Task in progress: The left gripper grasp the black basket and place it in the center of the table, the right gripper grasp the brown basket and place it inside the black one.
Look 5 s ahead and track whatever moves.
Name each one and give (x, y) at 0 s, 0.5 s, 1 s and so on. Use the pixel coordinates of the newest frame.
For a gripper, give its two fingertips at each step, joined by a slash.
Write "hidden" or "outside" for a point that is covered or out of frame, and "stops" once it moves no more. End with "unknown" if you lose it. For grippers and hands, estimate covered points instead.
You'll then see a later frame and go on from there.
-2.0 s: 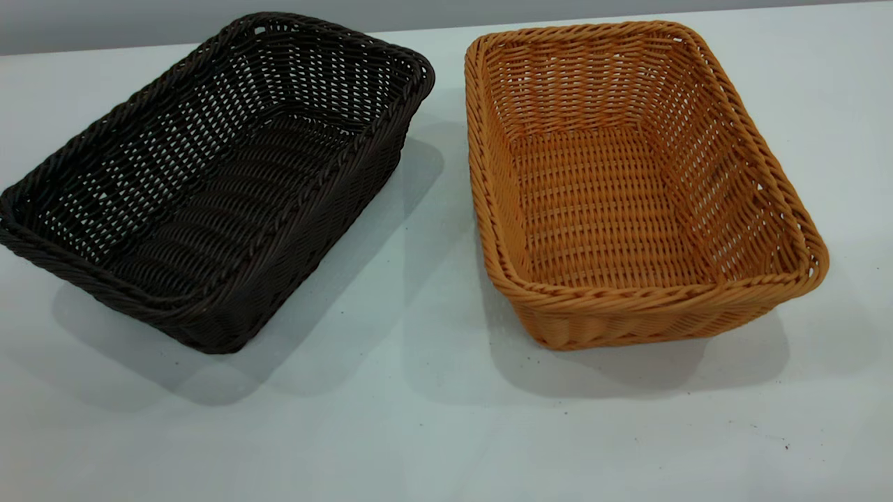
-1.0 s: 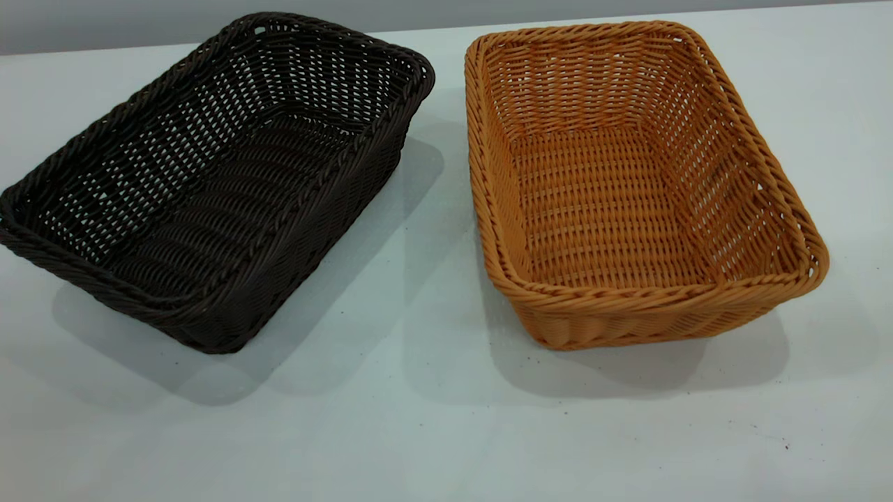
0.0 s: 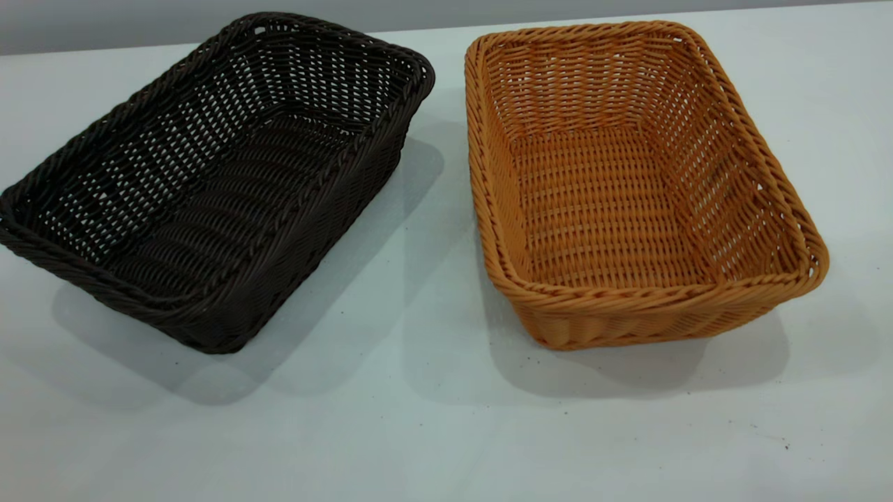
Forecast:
right gripper: outside outside outside outside (711, 29)/(720, 110) (570, 148)/(597, 259) (587, 216)/(615, 314) (590, 217)/(613, 313) (586, 239)/(608, 334) (587, 257)/(610, 349) (584, 259)/(609, 346)

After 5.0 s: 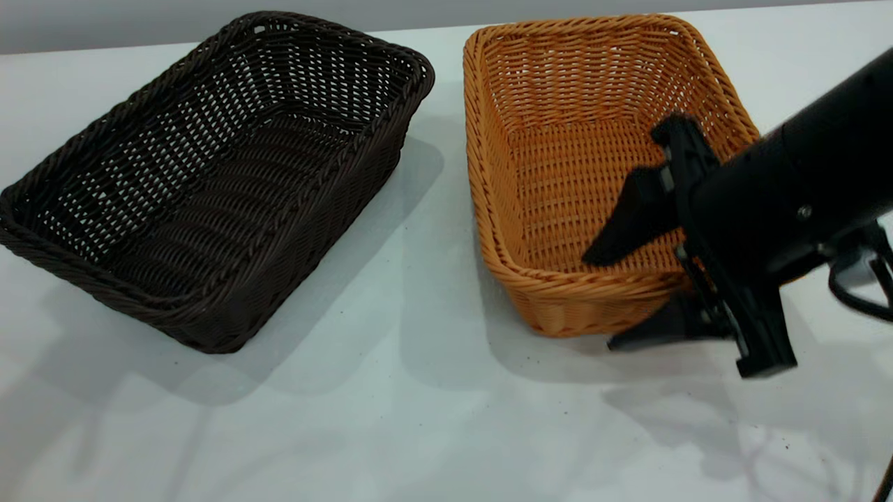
black wicker basket: (220, 181) (220, 181) (220, 181) (220, 181) (220, 181) (220, 181) (220, 181) (219, 185) (218, 189) (221, 191) (254, 190)
brown wicker basket: (629, 174) (629, 174) (628, 172) (634, 151) (699, 88) (776, 18) (781, 3) stops
left gripper: outside outside outside outside outside (294, 73)/(298, 37) (329, 117)/(321, 81) (336, 155)/(324, 124) (343, 193)/(327, 168) (351, 226)/(332, 206) (360, 251)/(344, 232)
right gripper: (583, 259)/(608, 346) (616, 271)/(638, 344) (624, 271)/(623, 330) (650, 224)/(638, 275) (748, 129)/(738, 178) (854, 42)/(850, 86) outside outside outside outside outside

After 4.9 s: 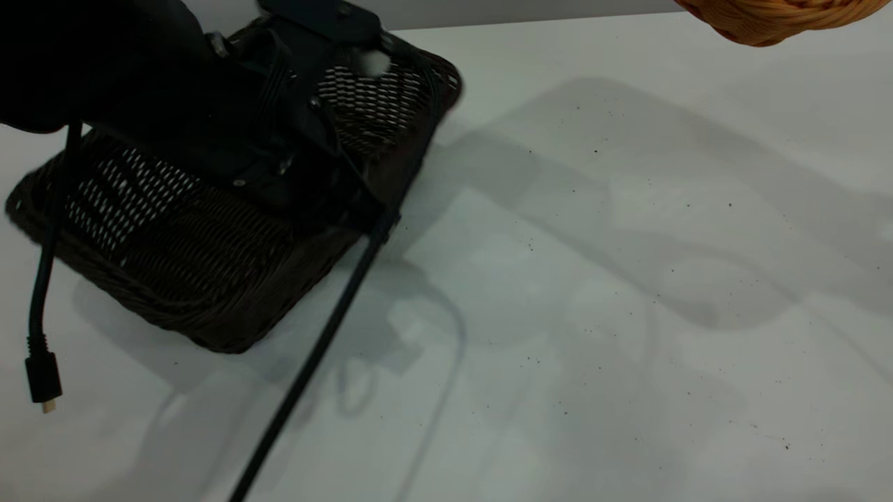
black wicker basket: (236, 187) (347, 207) (367, 217) (383, 224) stops
brown wicker basket: (786, 0) (779, 0) (779, 0) (779, 0) (779, 0) (779, 0) (780, 0) (768, 0) (722, 0) (675, 0) (629, 2)
left gripper: (360, 240)/(343, 222) (357, 310)/(349, 282) (352, 324)/(346, 294) (350, 335)/(345, 302) (355, 333)/(347, 293) (367, 308)/(356, 244) (371, 247)/(374, 157) (374, 204)/(386, 95) outside outside outside

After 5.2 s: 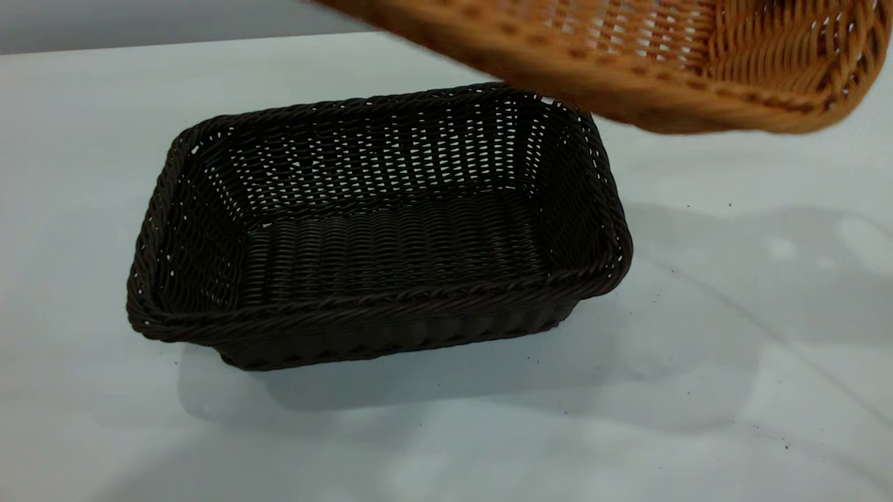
brown wicker basket: (614, 3) (481, 25) (398, 49) (347, 63) (349, 90) (362, 118) (374, 146) (375, 148) (350, 154) (338, 170) (356, 189)
right gripper: outside outside (659, 49)/(705, 39) (598, 50)/(645, 37) (588, 75)/(635, 59) (588, 107)/(636, 88) (589, 138)/(636, 117) (590, 139)/(637, 119) (571, 146)/(619, 125) (552, 152)/(610, 133) (554, 137)/(626, 127)

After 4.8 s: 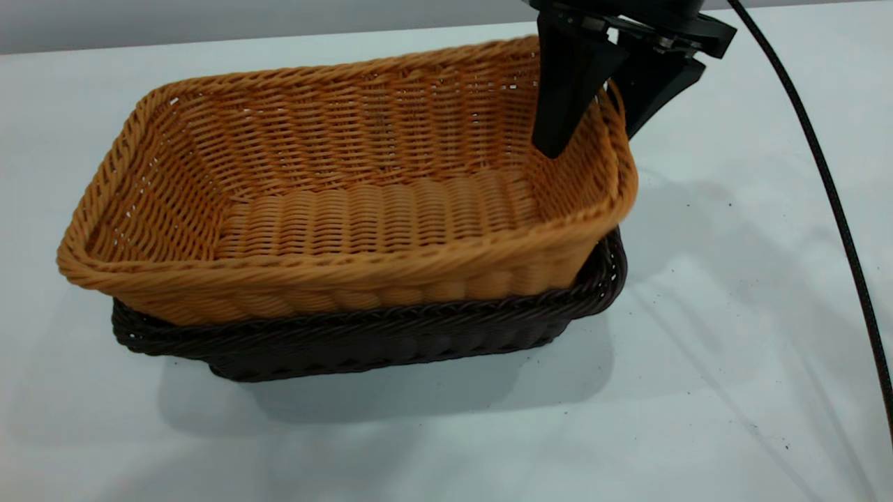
right gripper: (547, 152)/(622, 137) (569, 106)/(632, 107) outside outside outside outside outside outside outside outside outside

